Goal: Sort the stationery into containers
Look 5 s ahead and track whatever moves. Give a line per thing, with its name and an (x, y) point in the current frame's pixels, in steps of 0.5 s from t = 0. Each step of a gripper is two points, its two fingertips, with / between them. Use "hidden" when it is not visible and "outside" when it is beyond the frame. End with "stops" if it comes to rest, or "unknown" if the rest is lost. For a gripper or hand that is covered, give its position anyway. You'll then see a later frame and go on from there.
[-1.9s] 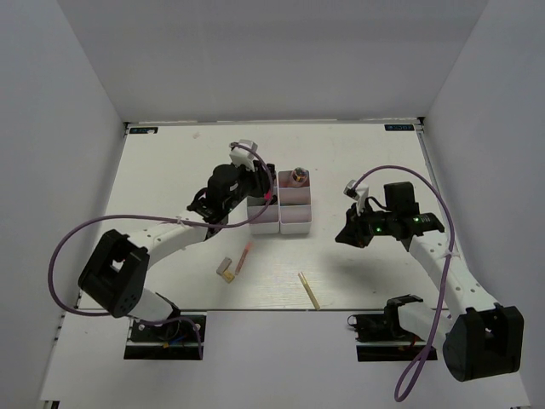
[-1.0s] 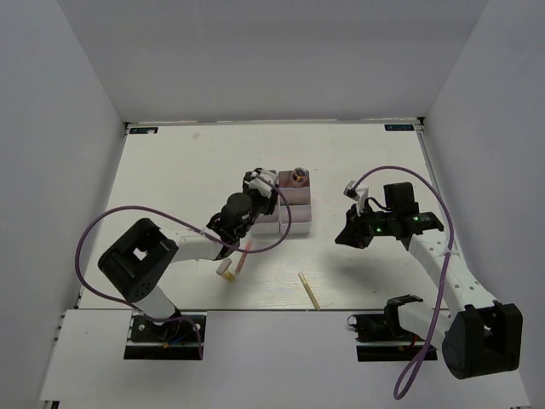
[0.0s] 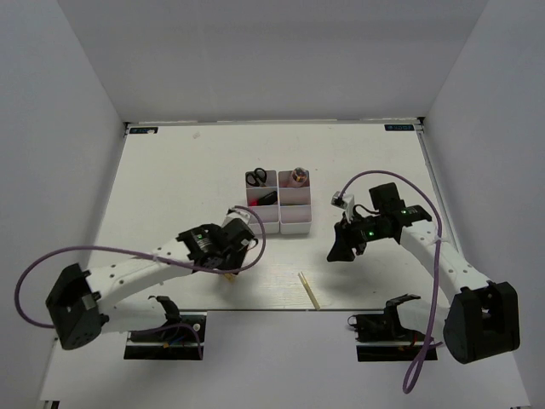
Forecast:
orange pen: hidden hidden hidden (243, 257) (257, 228) (277, 195) (274, 189) (269, 194) hidden hidden (258, 222)
robot's left gripper: (214, 255)/(234, 263) (227, 252)/(241, 258) (236, 250)/(246, 253) (243, 252)/(245, 252) (254, 233)/(256, 234) (276, 200)/(278, 201) (273, 187)/(275, 188) (266, 198)/(268, 198) (259, 200)/(268, 204) (272, 205)/(272, 205) (268, 268)/(286, 269)
robot's right gripper: (327, 258)/(333, 250) (328, 258)/(334, 250) (329, 257)/(335, 249) (329, 257)/(335, 249) (332, 252)/(332, 252) (332, 252)/(332, 252) (333, 252)/(333, 252) (333, 251)/(333, 251) (334, 250)/(334, 250) (334, 254)/(334, 254) (339, 250)/(339, 250)

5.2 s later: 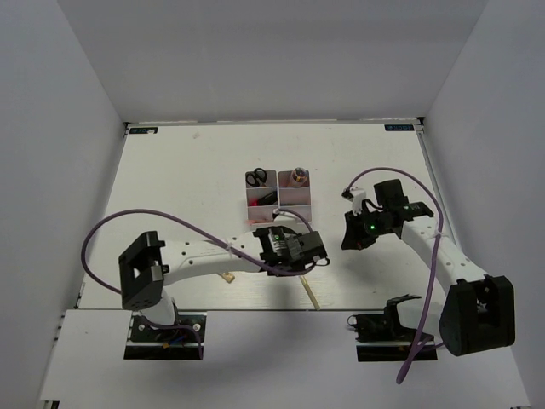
yellow pen: (309, 291) (309, 291) (309, 291) (308, 291) (304, 291) hidden hidden hidden hidden (261, 220) (261, 220)
robot's left gripper: (279, 267)/(295, 266) (287, 278)/(303, 275) (296, 282)/(309, 279) (301, 284)/(305, 282) (293, 266)/(296, 266) (255, 218)/(258, 219) (271, 188)/(275, 189) (267, 194)/(270, 194) (260, 199)/(273, 202) (216, 232)/(238, 236) (211, 264)/(225, 269)
robot's right gripper: (342, 246)/(342, 246) (348, 236)/(356, 233) (352, 231)/(360, 228) (354, 229)/(362, 227) (356, 229)/(356, 229) (348, 234)/(350, 233) (347, 235)/(350, 234) (348, 235)/(350, 234) (348, 235)/(350, 234) (342, 247)/(344, 245) (341, 249)/(341, 249)

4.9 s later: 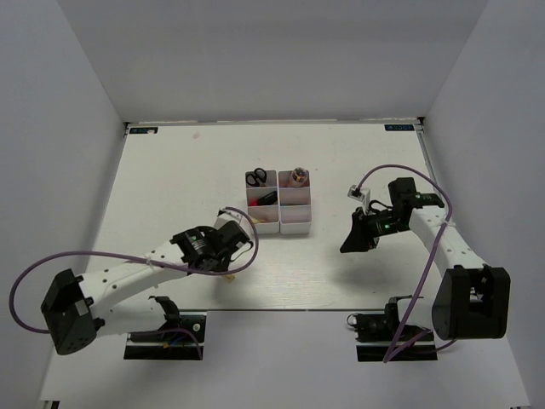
robot's left gripper: (210, 259)/(220, 262) (214, 267)/(230, 271) (219, 262)/(234, 264) (218, 261)/(231, 261) (218, 260)/(231, 261) (215, 265)/(220, 267) (237, 242)/(242, 243) (302, 207)/(307, 208) (306, 208)/(310, 211) (297, 207)/(304, 214) (294, 209)/(297, 212)
robot's right gripper: (340, 250)/(342, 247) (341, 249)/(342, 248) (342, 248)/(342, 248) (342, 249)/(343, 248) (342, 249)/(343, 248) (342, 248)/(343, 247) (342, 248)/(342, 247) (341, 248)/(346, 242) (341, 247)/(347, 241) (343, 245)/(349, 240) (342, 246)/(350, 238)

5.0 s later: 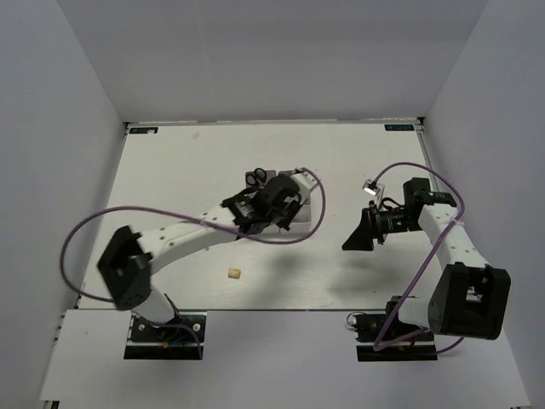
small tan eraser: (234, 273) (234, 273) (234, 273) hidden hidden hidden hidden hidden hidden hidden (301, 222)
robot's left gripper: (291, 213)/(291, 213) (171, 236)/(201, 233) (154, 251)/(185, 248) (142, 252)/(165, 246) (141, 252)/(165, 246) (141, 252)/(165, 246) (143, 252)/(167, 246) (146, 251)/(170, 246) (145, 251)/(171, 246) (172, 246)/(203, 251) (220, 231)/(246, 237)
robot's right gripper: (342, 246)/(349, 238) (309, 271)/(308, 260) (254, 273)/(257, 248) (234, 272)/(238, 260) (234, 278)/(239, 261) (234, 273)/(235, 271) (274, 233)/(275, 229) (303, 219)/(305, 216) (299, 217)/(304, 208) (301, 208)/(319, 186) (361, 198)/(389, 189)

